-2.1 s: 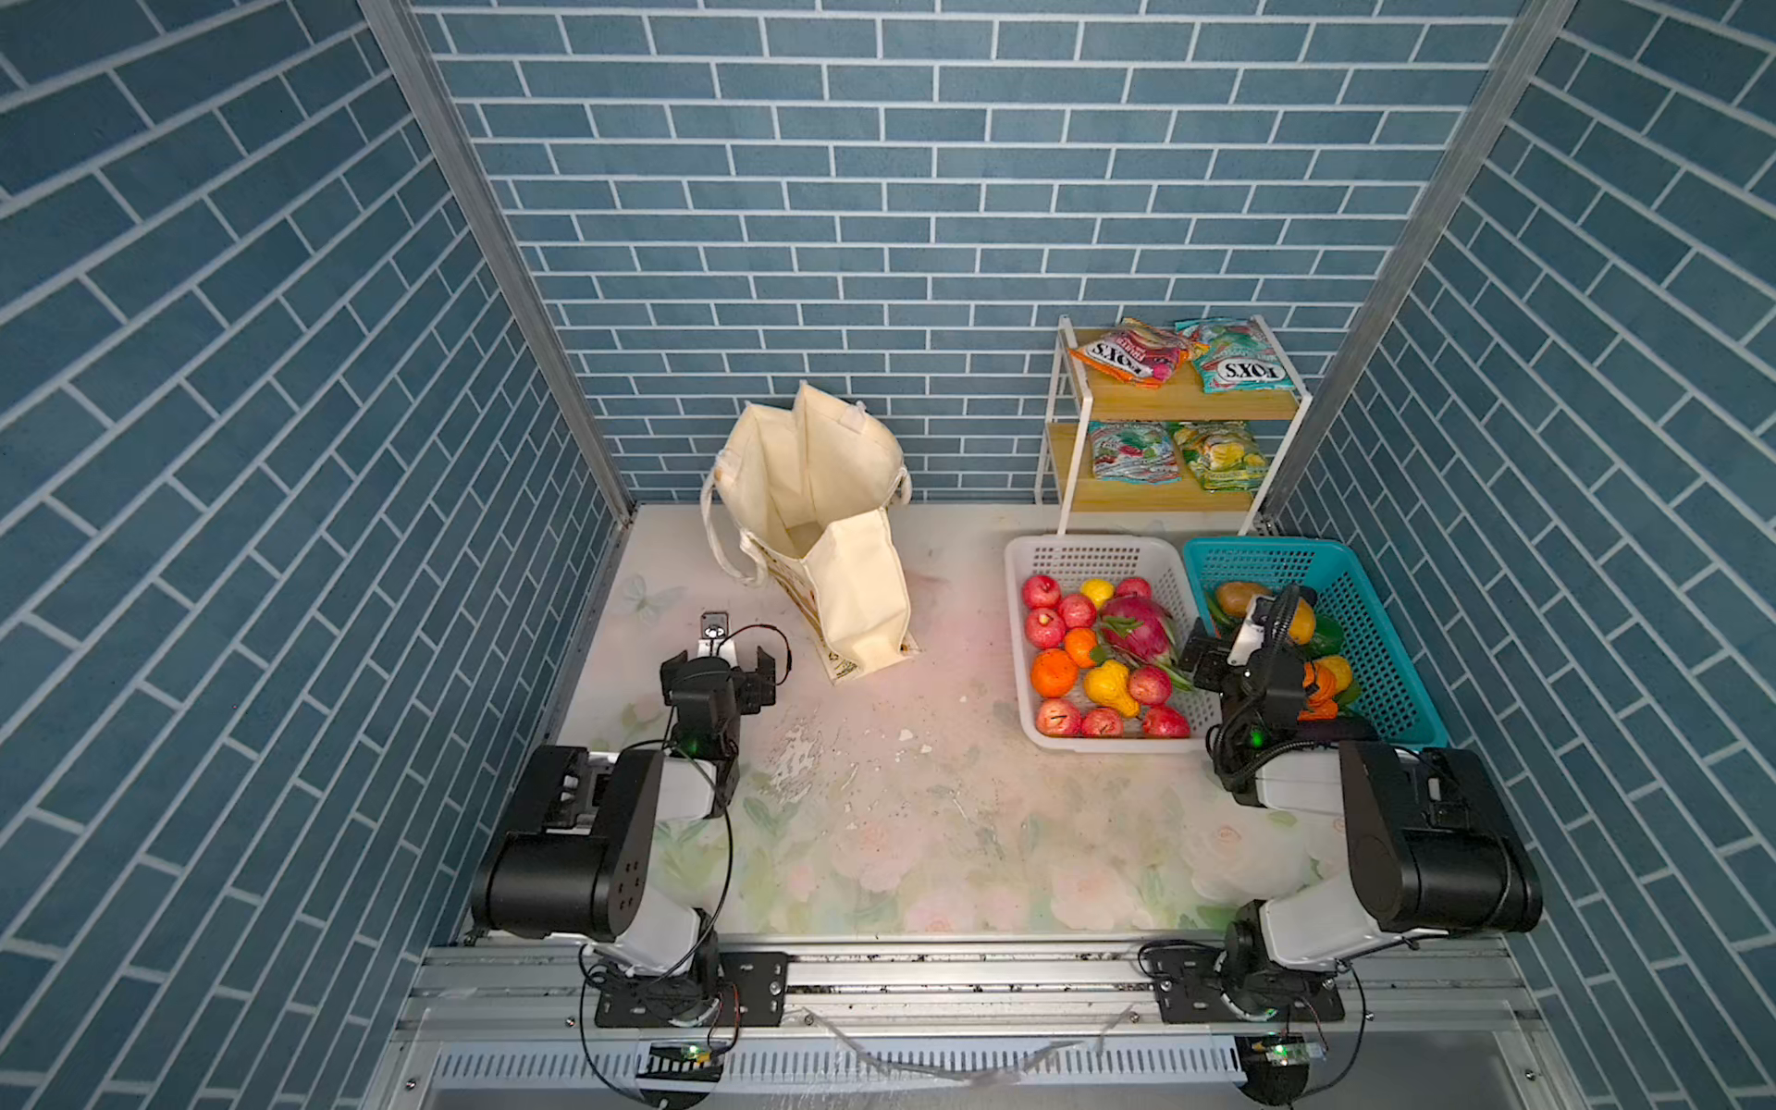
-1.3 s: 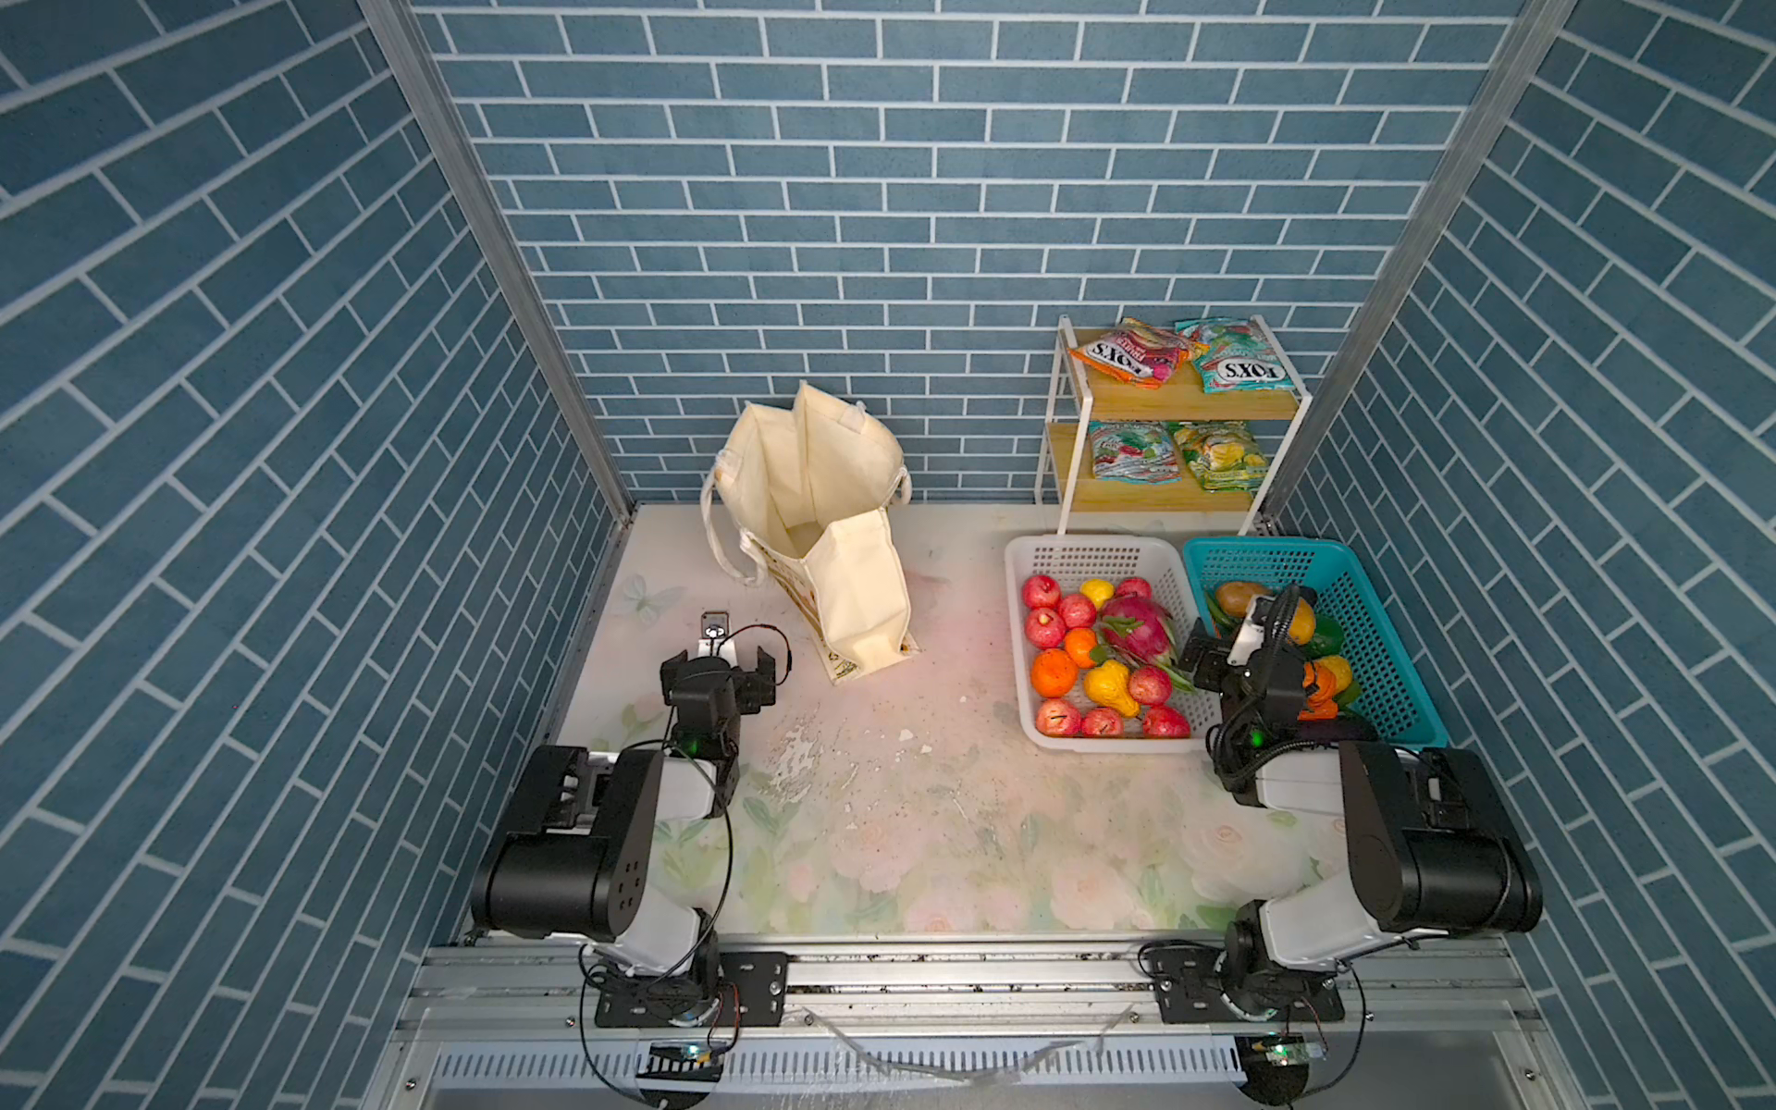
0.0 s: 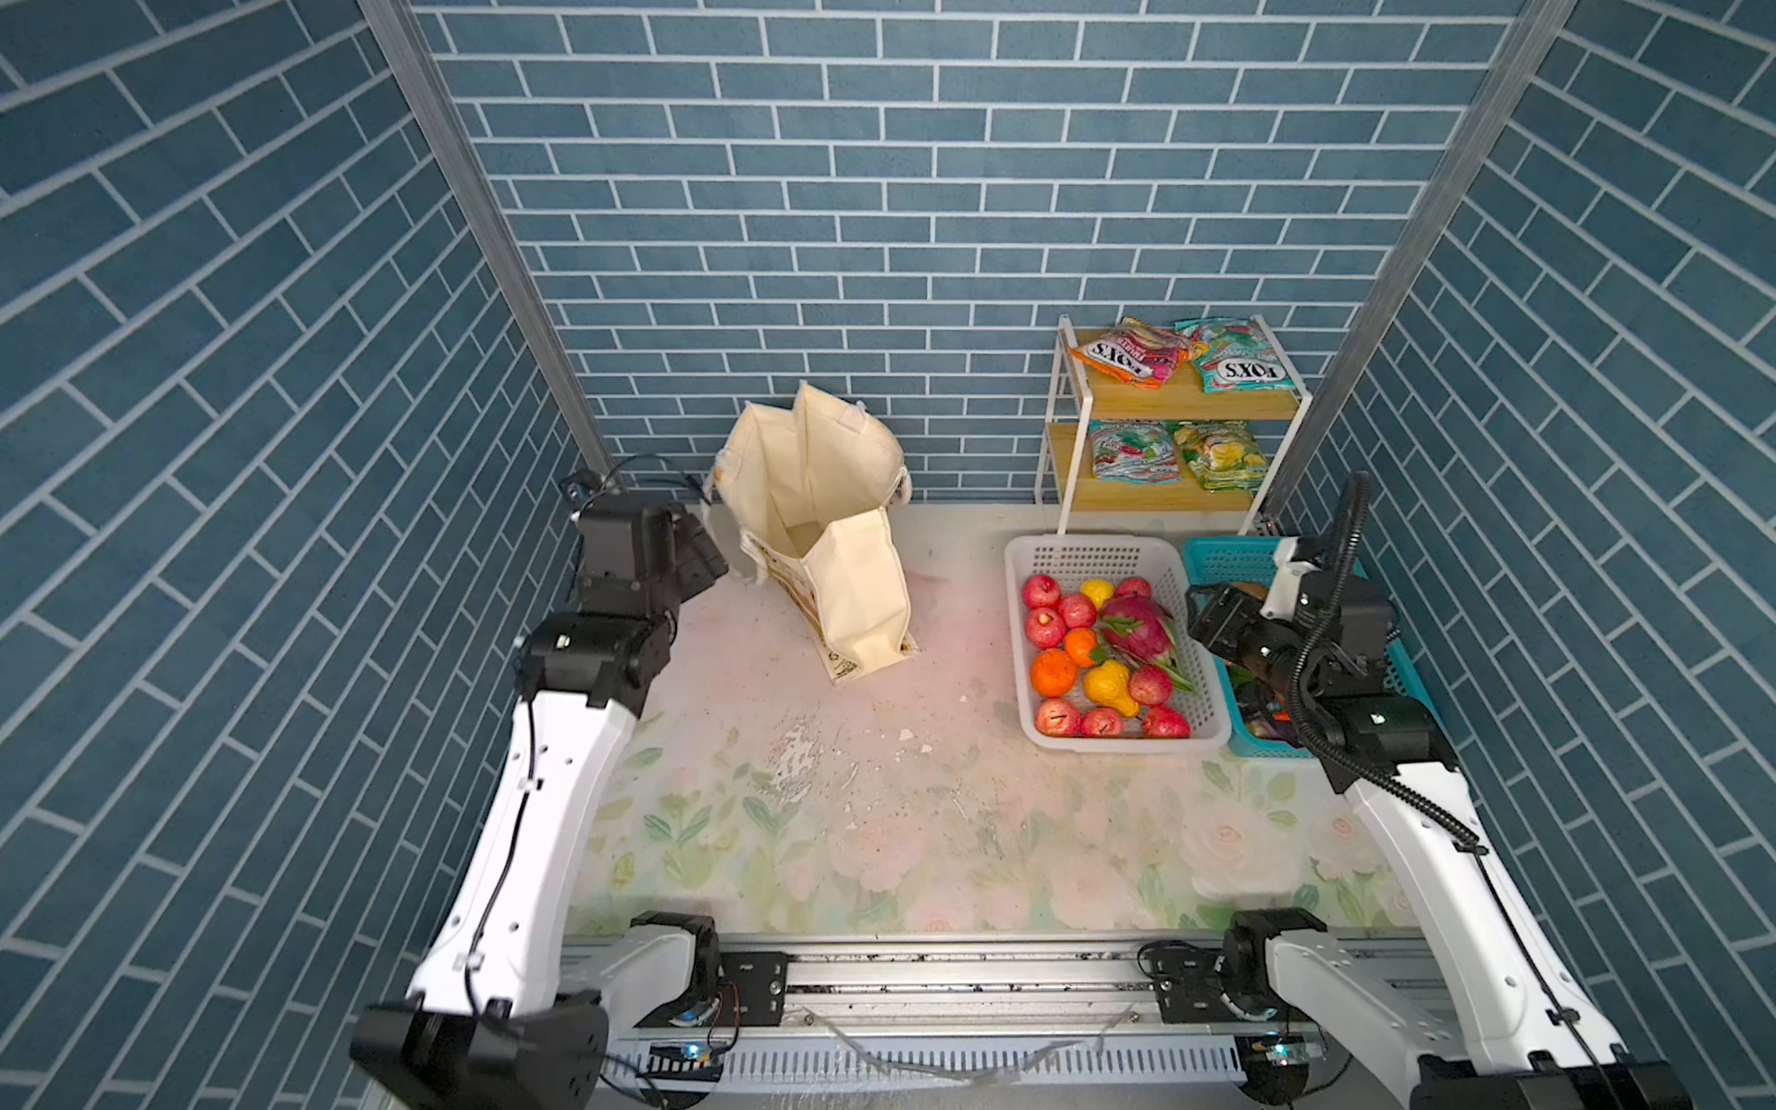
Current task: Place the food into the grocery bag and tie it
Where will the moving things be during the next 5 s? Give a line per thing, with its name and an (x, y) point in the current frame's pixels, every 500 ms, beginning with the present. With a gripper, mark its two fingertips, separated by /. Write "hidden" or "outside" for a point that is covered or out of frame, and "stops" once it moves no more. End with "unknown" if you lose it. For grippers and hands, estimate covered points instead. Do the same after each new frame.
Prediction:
cream canvas grocery bag: (821, 527) (824, 527) (826, 527) (835, 570) (846, 623) (853, 667) (855, 669) (864, 669) (878, 666) stops
left gripper: (666, 516)/(716, 552) (719, 469)/(746, 508) (733, 478)/(746, 503) (750, 530)/(758, 548) (768, 591)/(771, 606) (778, 642)/(778, 653) (753, 641)/(755, 651) (724, 636)/(729, 645) (742, 629)/(746, 638) (769, 618)/(769, 629) (775, 626)/(775, 637)
right gripper: (1193, 630)/(1235, 588) (1077, 660)/(1071, 613) (1060, 642)/(1055, 602) (1013, 630)/(1009, 599) (957, 619)/(956, 597) (915, 613)/(915, 599) (948, 617)/(947, 604) (993, 619)/(990, 607) (1010, 619)/(1007, 602) (1015, 619)/(1012, 593) (1040, 631)/(1039, 594)

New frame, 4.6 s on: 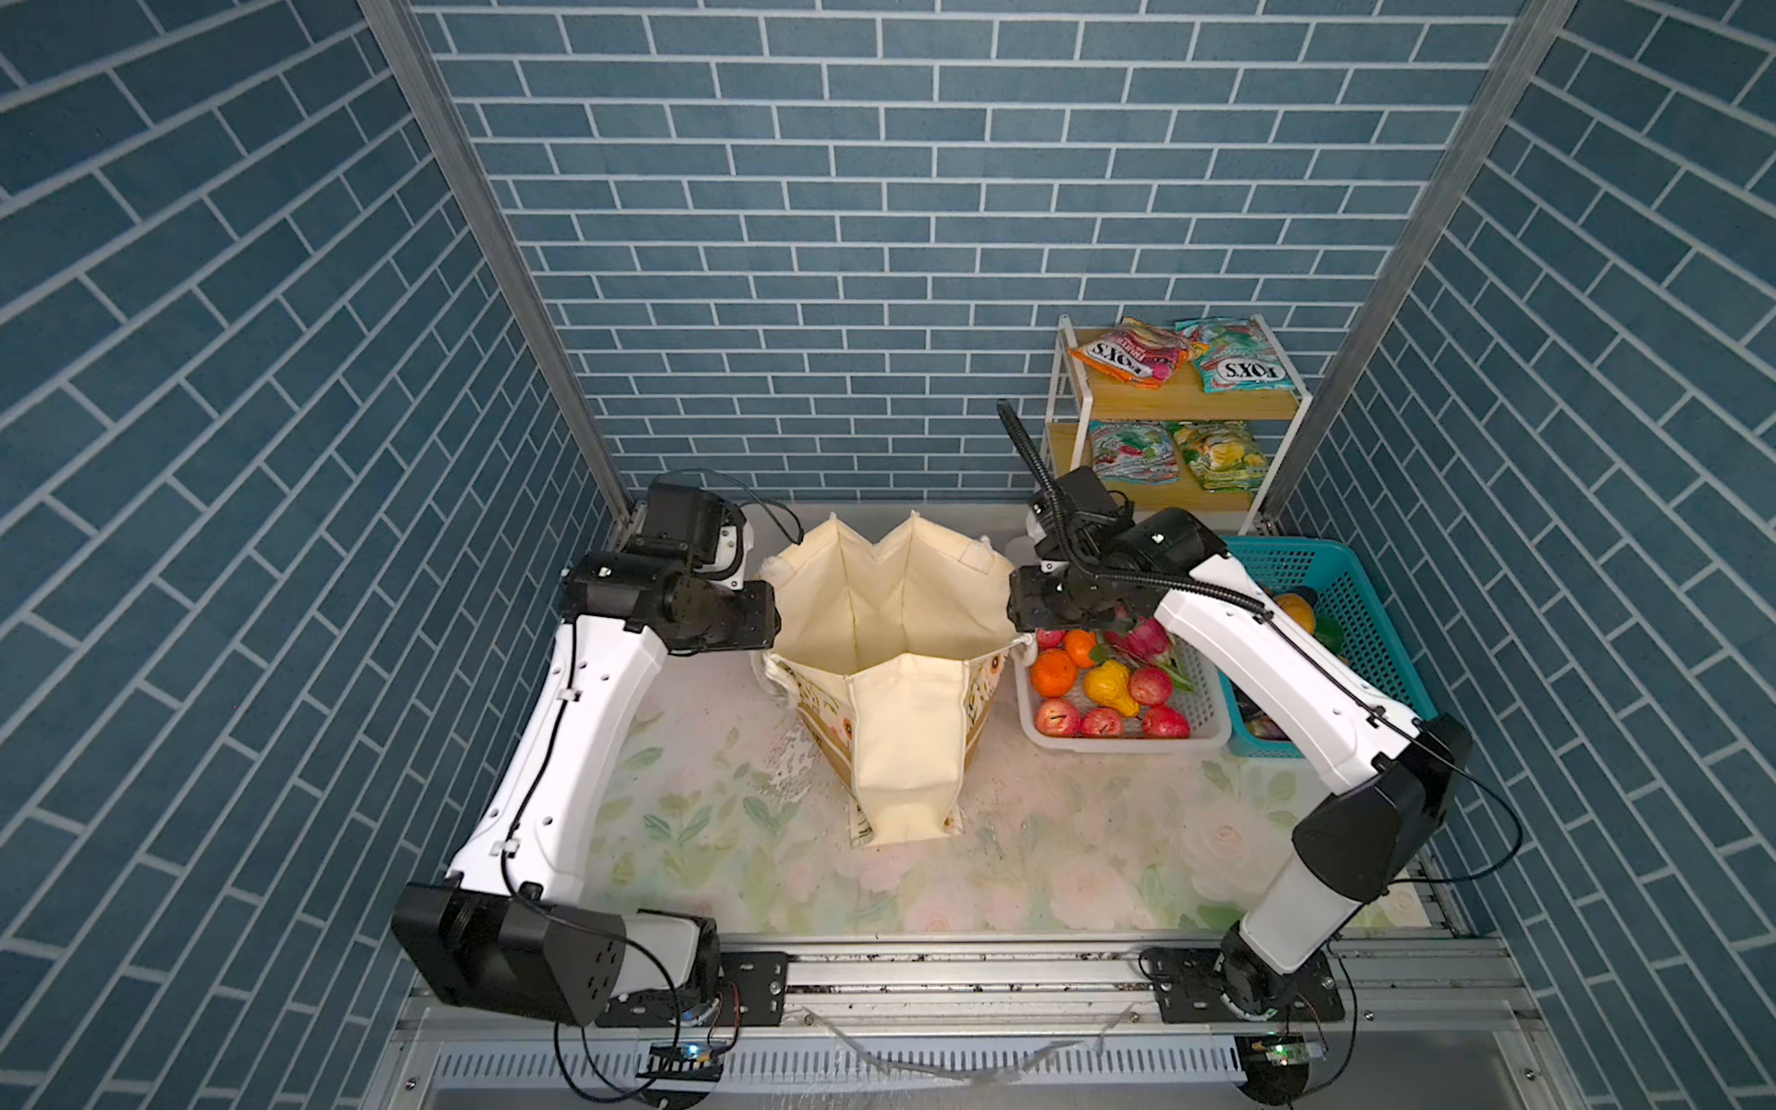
red apple: (1149, 685) (1149, 685) (1149, 685) (1149, 685) (1149, 685) (1149, 685) (1149, 685) (1150, 684) (1154, 677) (1074, 619) (885, 586)
right gripper: (1016, 619)/(1013, 591) (1046, 634)/(1045, 594) (1088, 645)/(1090, 596) (1151, 646)/(1168, 613) (1135, 668)/(1176, 693) (1128, 672)/(1173, 701) (1129, 671)/(1169, 701) (1134, 667)/(1166, 698) (1141, 660)/(1171, 691) (1061, 603)/(1084, 635) (874, 569)/(888, 605)

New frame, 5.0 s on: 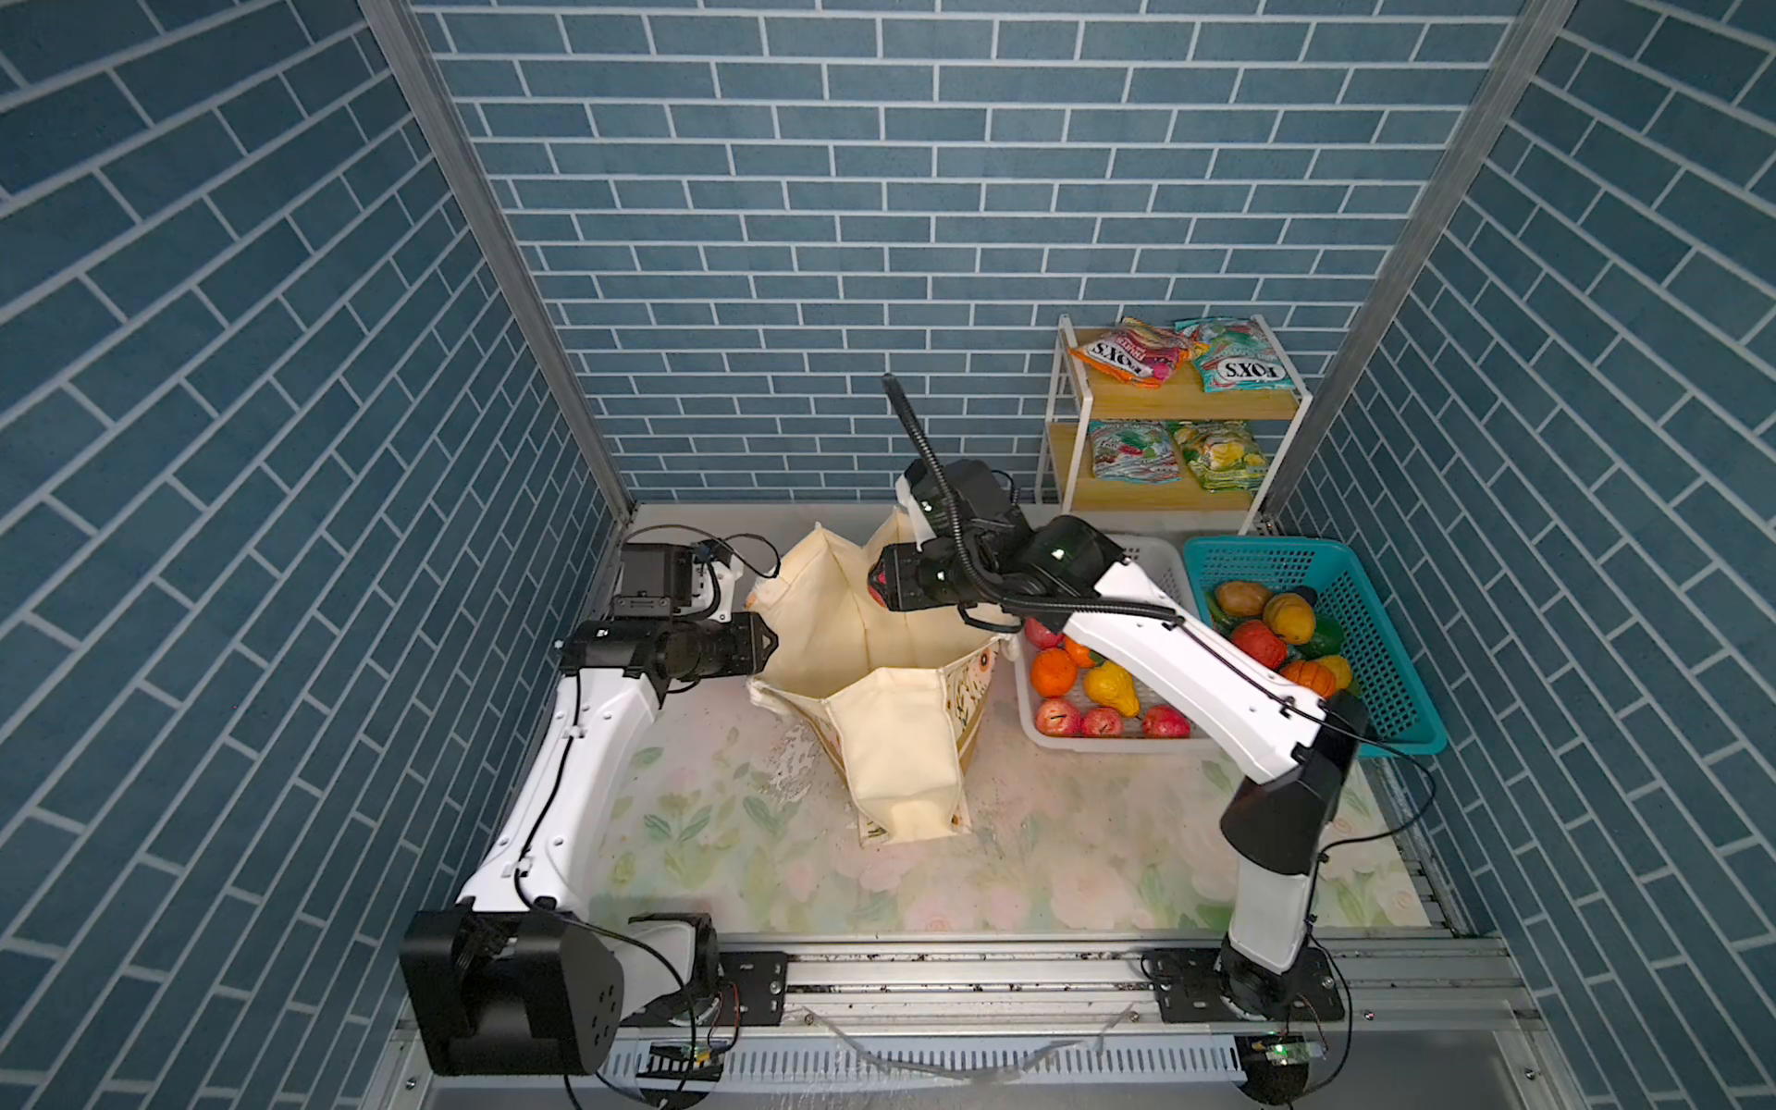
large orange: (1052, 672) (1052, 672) (1052, 672) (1052, 672) (1052, 672) (1052, 672) (1052, 672) (1052, 672) (1050, 673) (1049, 674) (1048, 624)
right gripper: (874, 569)/(888, 605) (863, 563)/(877, 610) (852, 558)/(866, 616) (1094, 552)/(1096, 607) (1069, 652)/(1116, 695) (1048, 650)/(1097, 699) (1040, 644)/(1085, 696) (1031, 641)/(1076, 695) (1025, 644)/(1074, 697) (1027, 650)/(1072, 694) (1033, 602)/(1065, 643)

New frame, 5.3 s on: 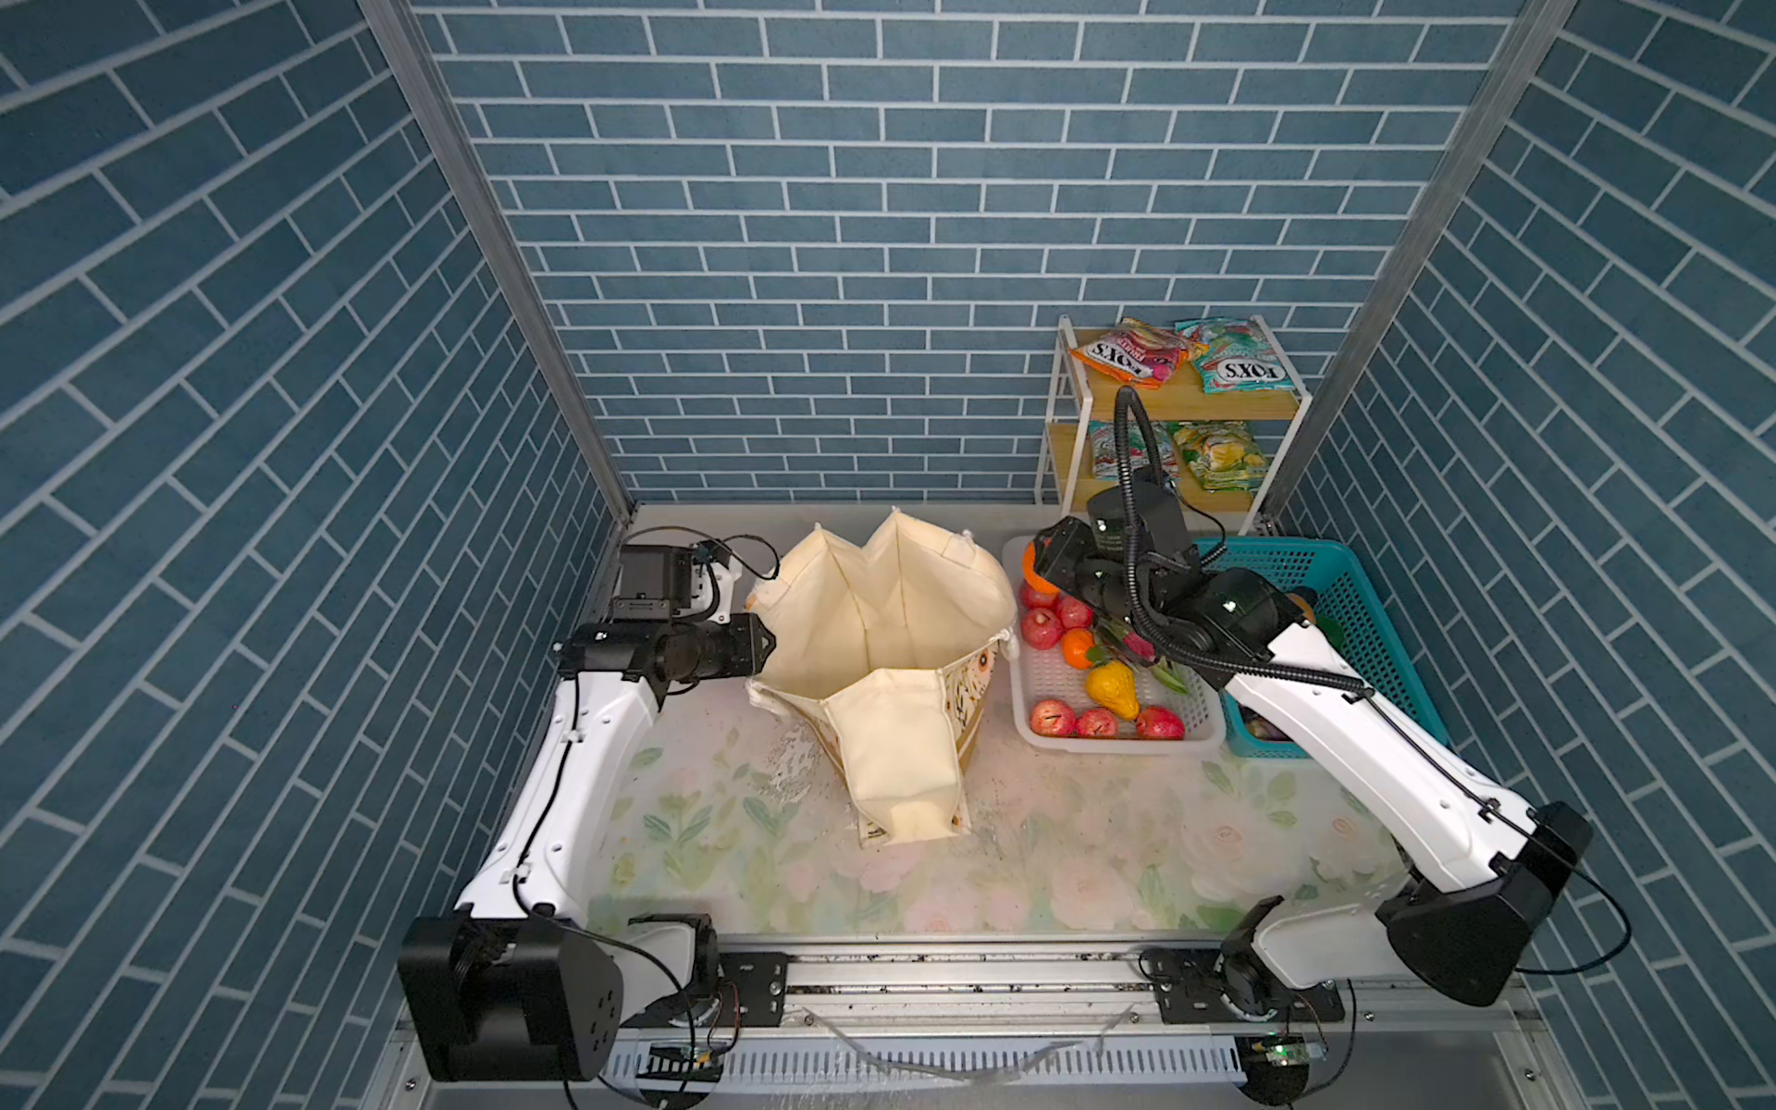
large orange: (1046, 566) (902, 586) (908, 624) (902, 660) (891, 647) stops
right gripper: (1038, 544)/(1057, 588) (888, 561)/(902, 605) (866, 581)/(878, 632) (846, 590)/(857, 646) (996, 522)/(1006, 583) (1093, 619)/(1134, 663) (1053, 658)/(1108, 718) (1043, 661)/(1096, 731) (1040, 668)/(1092, 741) (1035, 684)/(1081, 745) (1034, 692)/(1071, 741)

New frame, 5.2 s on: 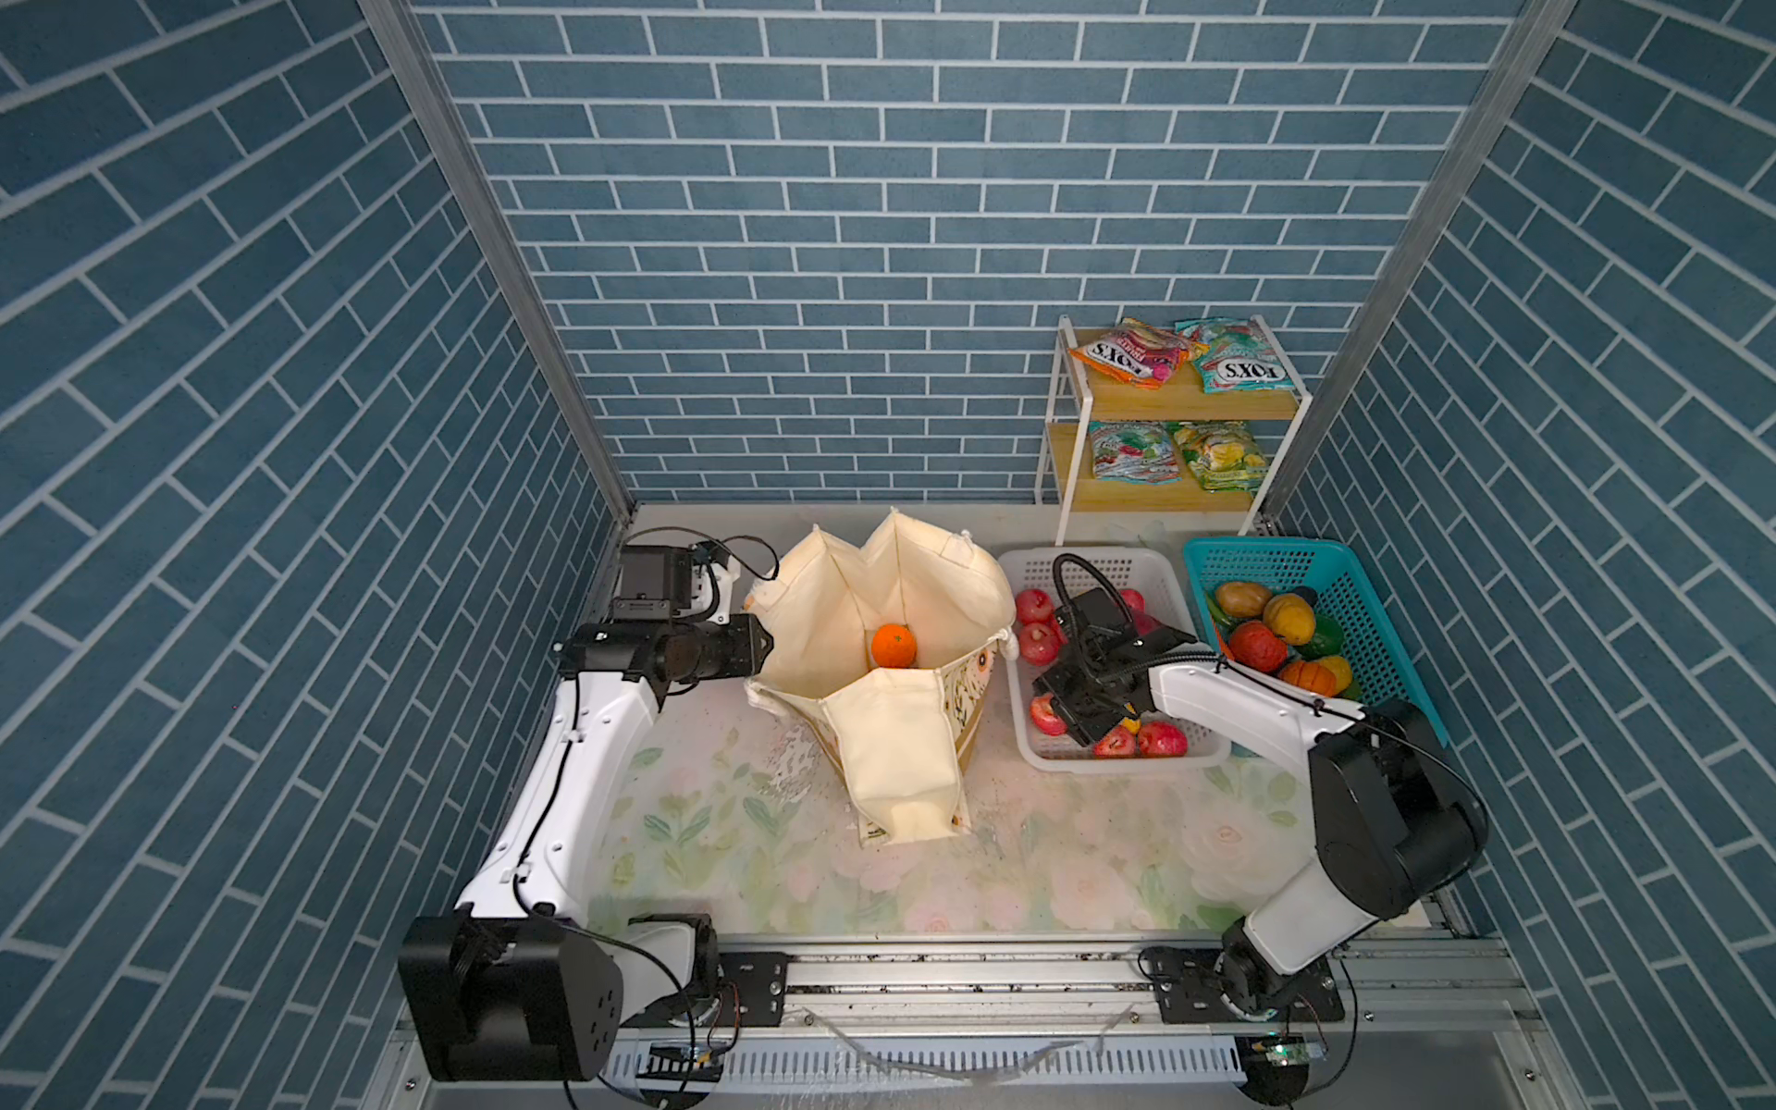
red apple: (1049, 713) (978, 602) (905, 568) (860, 616) hidden hidden hidden hidden hidden hidden hidden
right gripper: (1035, 691)/(1068, 735) (966, 580)/(987, 628) (893, 544)/(906, 593) (843, 597)/(855, 647) (854, 582)/(866, 640) (932, 551)/(949, 613) (1028, 630)/(1074, 667) (1081, 689)/(1148, 712) (1073, 717)/(1146, 736) (1075, 732)/(1142, 747) (1081, 708)/(1131, 723)

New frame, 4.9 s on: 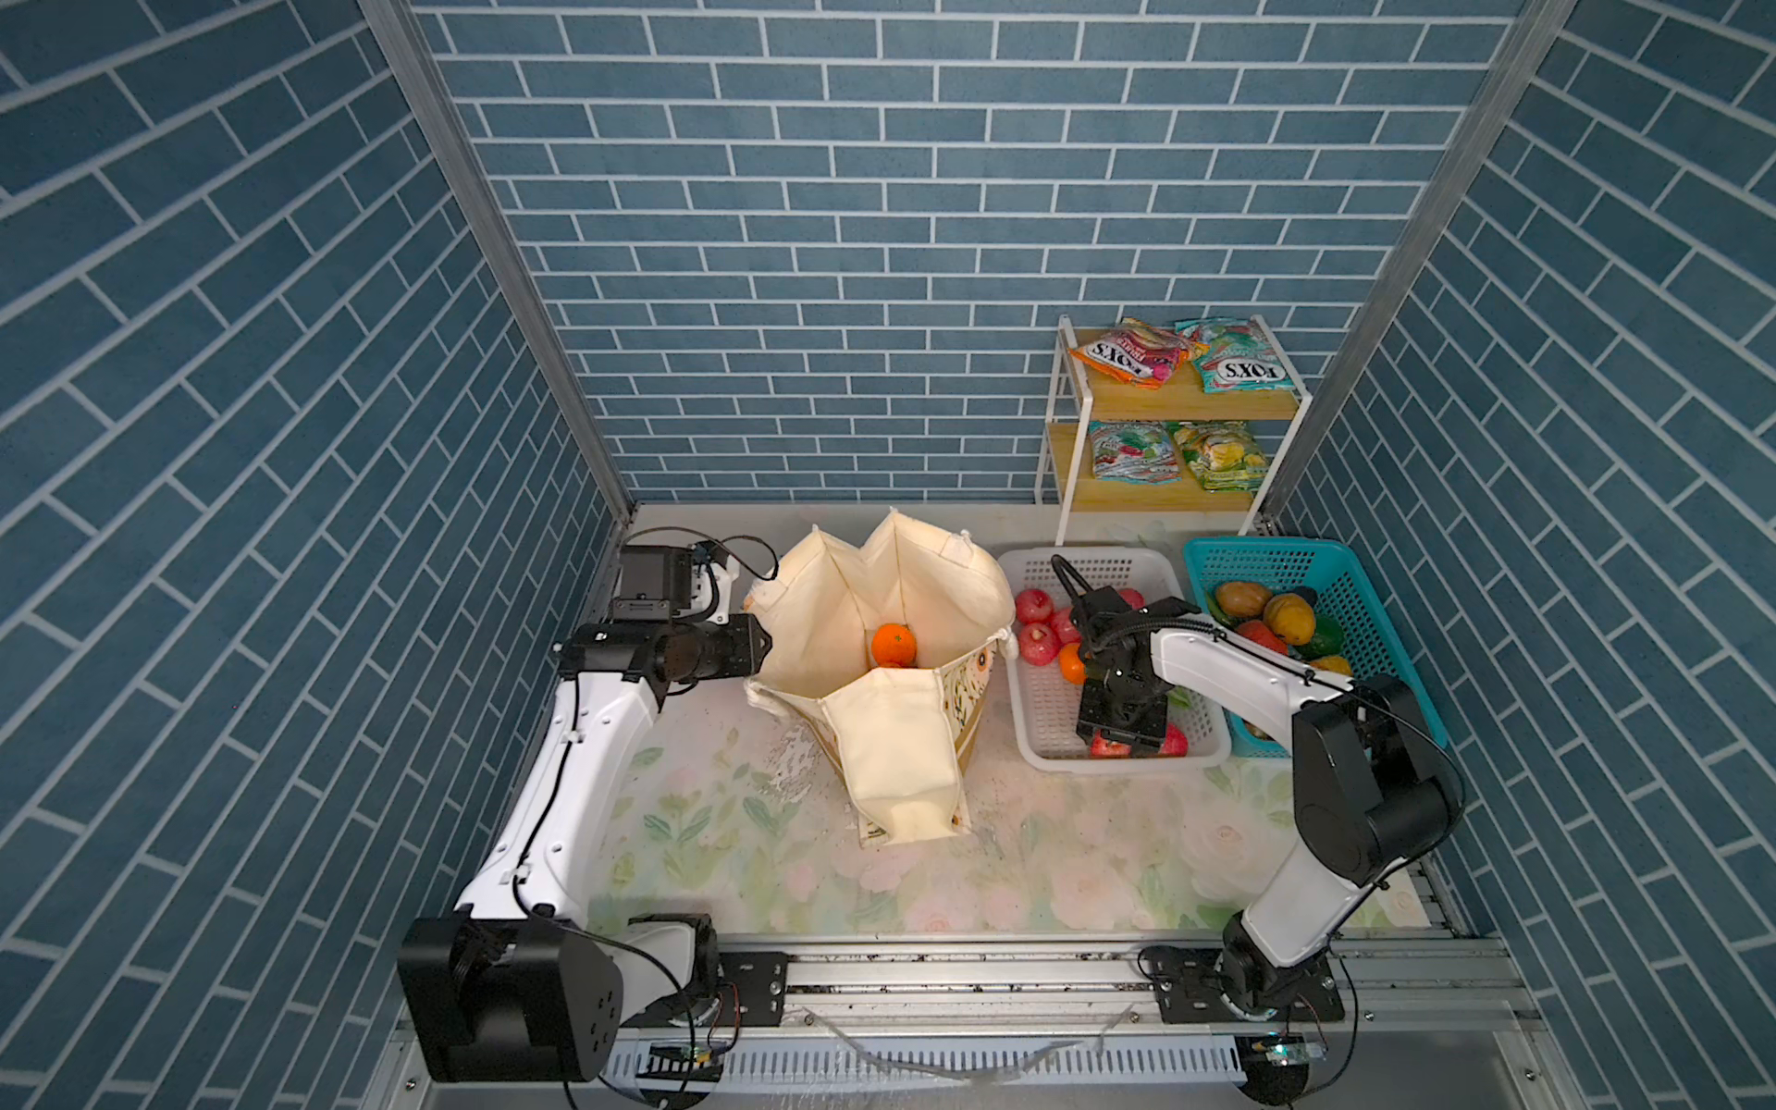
red apple: (1107, 741) (1093, 602) hidden hidden hidden hidden hidden hidden hidden hidden hidden
right gripper: (1082, 735)/(1135, 749) (1074, 597)/(1116, 616) (976, 622)/(1018, 639) (877, 647)/(921, 661) (908, 631)/(942, 655) (1002, 582)/(1016, 623) (1096, 533)/(1091, 591) (1108, 554)/(1109, 602) (1116, 572)/(1122, 610) (1111, 581)/(1121, 617) (1135, 605)/(1141, 644)

